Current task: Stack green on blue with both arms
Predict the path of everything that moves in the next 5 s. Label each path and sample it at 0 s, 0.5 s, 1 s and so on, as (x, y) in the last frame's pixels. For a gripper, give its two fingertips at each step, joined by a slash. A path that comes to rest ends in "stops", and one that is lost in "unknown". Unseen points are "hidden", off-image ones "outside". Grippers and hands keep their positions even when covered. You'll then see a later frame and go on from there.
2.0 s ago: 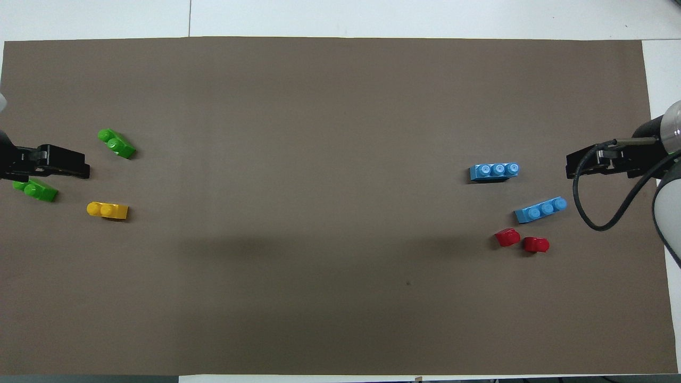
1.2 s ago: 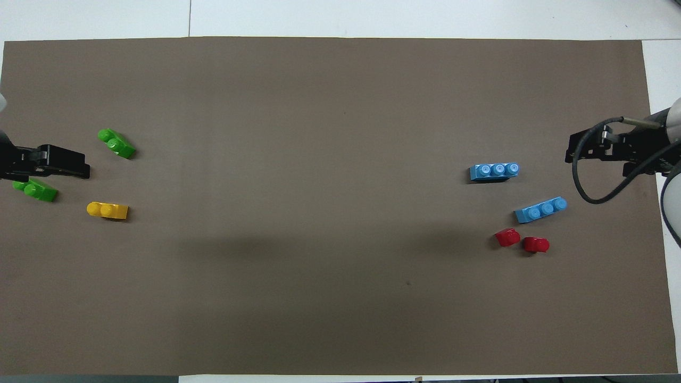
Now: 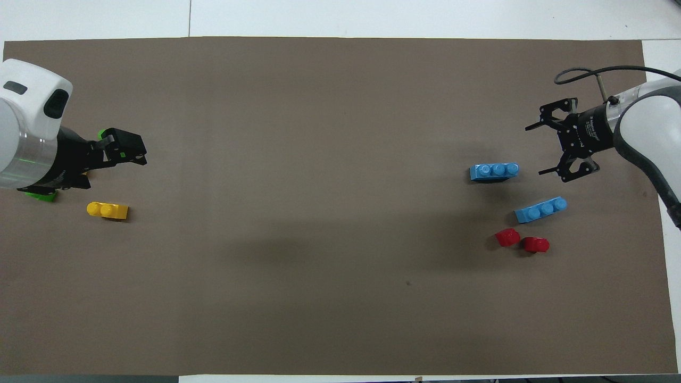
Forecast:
long blue brick: (494, 171) (494, 171) (494, 171) (494, 171) (496, 166) (452, 136) (351, 164) (323, 191) (319, 198) stops
green brick: (117, 144) (117, 144) (117, 144) (117, 144) (117, 144) (117, 144) (117, 144) (117, 144) (126, 144) (146, 142) (199, 154)
robot's left gripper: (140, 157)/(87, 180) (136, 132)/(100, 170) (116, 126)/(87, 165) (109, 119)/(84, 155) (105, 116)/(81, 149) (104, 115)/(84, 148) (119, 124)/(99, 155) (122, 131)/(107, 156) (122, 131)/(115, 143) (147, 132)/(142, 145) (218, 156)/(221, 170)
robot's right gripper: (540, 170)/(527, 131) (518, 178)/(510, 140) (512, 184)/(506, 148) (507, 186)/(502, 151) (502, 171)/(500, 158) (444, 144)/(442, 128) (344, 184)/(343, 168) (333, 199)/(334, 185) (328, 206)/(328, 192) stops

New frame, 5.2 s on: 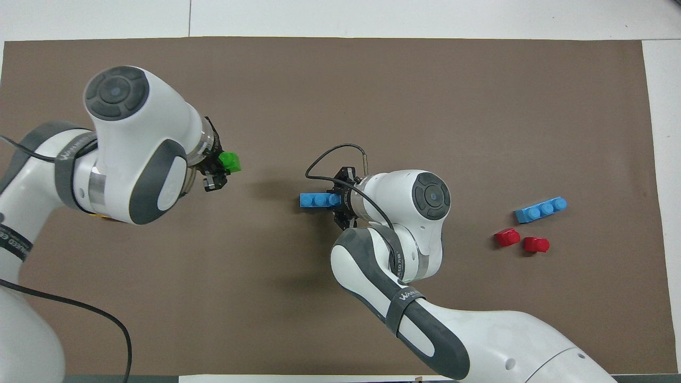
green brick: (222, 161) (293, 181) (310, 192) (313, 198) (314, 198) hidden (315, 197) stops
robot's left gripper: (244, 160)/(248, 174) (292, 175)/(295, 189) (309, 186)/(312, 201) (311, 191)/(314, 205) (314, 192)/(315, 206) (315, 189)/(314, 209) (303, 173)/(301, 213) (272, 171)/(265, 214) (189, 153)/(172, 201) (102, 154)/(63, 194) (73, 168)/(17, 180)
robot's right gripper: (330, 206)/(330, 192) (330, 206)/(330, 192) (331, 206)/(330, 193) (331, 206)/(331, 192) (331, 206)/(331, 192) (333, 208)/(332, 191) (352, 206)/(353, 169) (431, 175)/(423, 135) (548, 158)/(513, 128) (622, 156)/(567, 152) (630, 169)/(574, 170)

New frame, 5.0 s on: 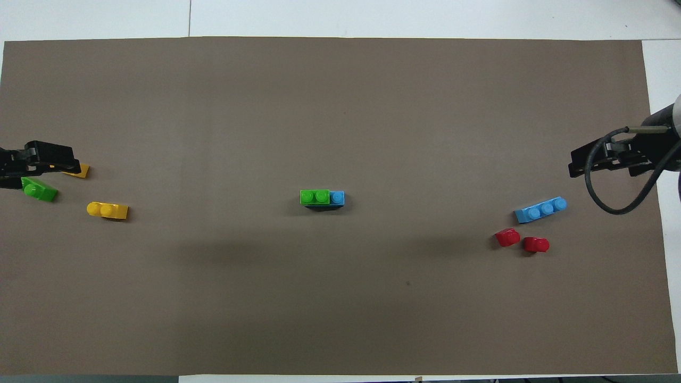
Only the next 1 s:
robot's left gripper: (72, 166)/(17, 181) (70, 190)/(10, 193) (70, 195)/(11, 198)

